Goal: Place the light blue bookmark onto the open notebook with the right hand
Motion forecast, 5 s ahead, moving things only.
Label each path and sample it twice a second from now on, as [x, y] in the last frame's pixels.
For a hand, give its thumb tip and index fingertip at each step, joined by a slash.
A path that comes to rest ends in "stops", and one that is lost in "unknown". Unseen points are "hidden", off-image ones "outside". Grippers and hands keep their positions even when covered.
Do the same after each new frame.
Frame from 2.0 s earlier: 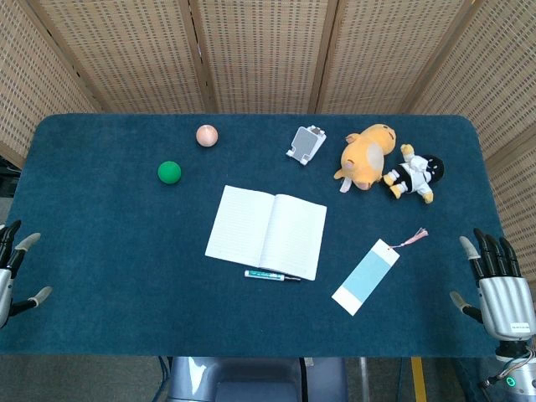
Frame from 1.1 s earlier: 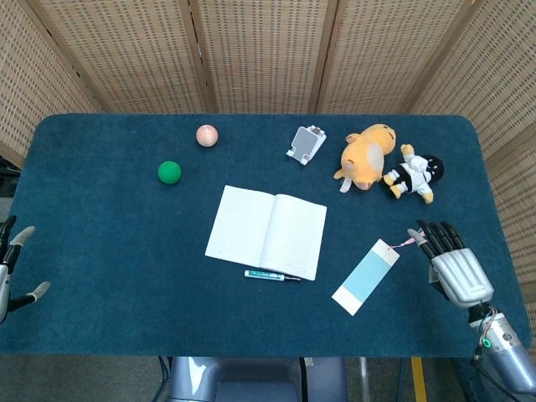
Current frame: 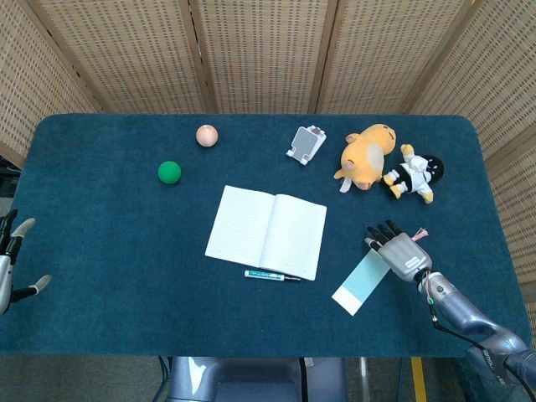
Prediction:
light blue bookmark: [366, 277] [366, 277] [368, 277] [374, 280] [383, 285] [394, 293] [399, 301] stops
right robot hand: [389, 260]/[366, 240] [390, 262]/[368, 241] [395, 264]/[374, 244] [407, 271]/[388, 250] [420, 282]/[403, 260] [430, 291]/[416, 272] [426, 295]/[403, 260] [412, 311]/[393, 266] [406, 322]/[389, 283] [402, 319]/[387, 281] [401, 317]/[386, 281]

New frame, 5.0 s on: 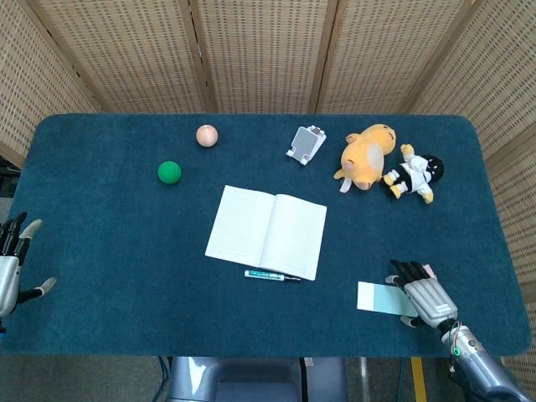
light blue bookmark: [399, 301] [399, 302] [399, 302] [401, 303] [400, 296] [389, 254] [337, 211] [286, 207] [271, 214] [265, 217] [259, 220]
left robot hand: [55, 279]/[40, 221] [55, 279]/[41, 221] [55, 279]/[41, 220] [55, 279]/[41, 220] [55, 278]/[39, 219] [53, 274]/[37, 215] [49, 267]/[30, 209] [44, 262]/[24, 204] [48, 260]/[29, 203] stops
right robot hand: [401, 317]/[386, 281] [399, 319]/[385, 283] [399, 319]/[385, 285] [400, 320]/[386, 285] [400, 313]/[385, 280] [391, 270]/[372, 240] [334, 223]/[312, 200] [276, 220]/[258, 203] [258, 231]/[240, 218] [251, 234]/[236, 224] [245, 238]/[232, 229]

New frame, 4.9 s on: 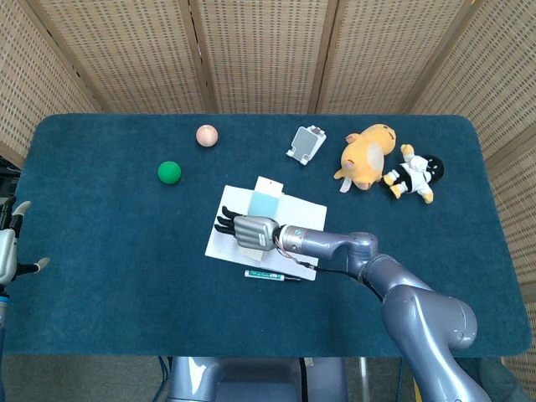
light blue bookmark: [261, 219] [250, 225] [250, 225] [250, 225] [250, 225] [249, 227] [254, 225] stops
right robot hand: [247, 237]/[234, 228] [239, 240]/[224, 232] [259, 227]/[240, 212] [271, 234]/[255, 221] [266, 240]/[250, 232] [263, 245]/[245, 235] [270, 242]/[254, 232] [276, 243]/[260, 233] [275, 243]/[259, 234] [271, 239]/[255, 229] [269, 238]/[253, 228]

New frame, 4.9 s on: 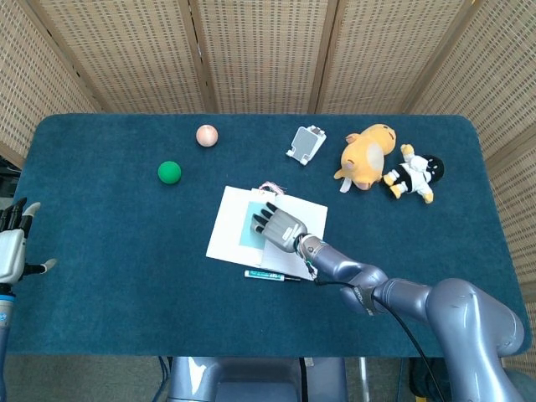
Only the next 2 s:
right robot hand: [269, 237]/[253, 227] [268, 243]/[252, 233] [270, 241]/[254, 231] [270, 240]/[255, 230] [271, 229]/[252, 214]

